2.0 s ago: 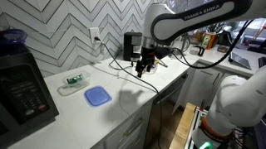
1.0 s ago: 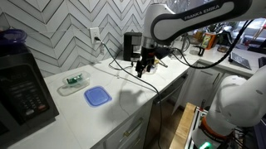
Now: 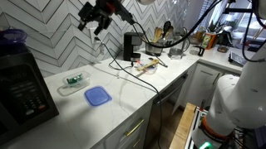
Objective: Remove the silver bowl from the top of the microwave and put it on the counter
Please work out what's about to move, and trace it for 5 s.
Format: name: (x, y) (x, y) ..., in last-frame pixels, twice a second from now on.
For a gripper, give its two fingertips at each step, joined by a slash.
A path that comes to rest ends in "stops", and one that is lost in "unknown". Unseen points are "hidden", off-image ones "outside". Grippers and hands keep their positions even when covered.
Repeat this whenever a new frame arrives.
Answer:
gripper: (95, 34)/(80, 30) (87, 30)/(72, 24) (71, 31)/(50, 21) (32, 25)/outside (9, 25)/outside (17, 23)/outside (18, 31)/(4, 25) (10, 33)/(7, 32) (4, 21)/(3, 20) outside (19, 2)/(18, 2)

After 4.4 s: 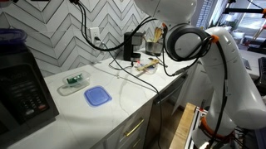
silver bowl with orange band: hidden hidden hidden (11, 11) (35, 19) (60, 27) (72, 35) (80, 58) (86, 68) (86, 69) (94, 65)
gripper: (14, 1)/(13, 0) (20, 1)/(19, 1) (17, 7)/(16, 7) (21, 9)/(20, 9) (63, 16)/(63, 16) (82, 33)/(82, 33) (85, 34)/(84, 34) (92, 58)/(92, 58) (98, 70)/(98, 70) (97, 69)/(97, 69) (104, 67)/(103, 67)

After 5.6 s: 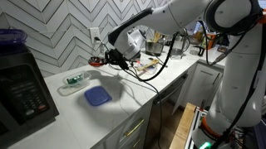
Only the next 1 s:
silver bowl with orange band: (96, 62) (95, 68) (95, 69)
gripper: (105, 64)/(105, 64) (104, 70)/(104, 70) (104, 69)/(103, 69)

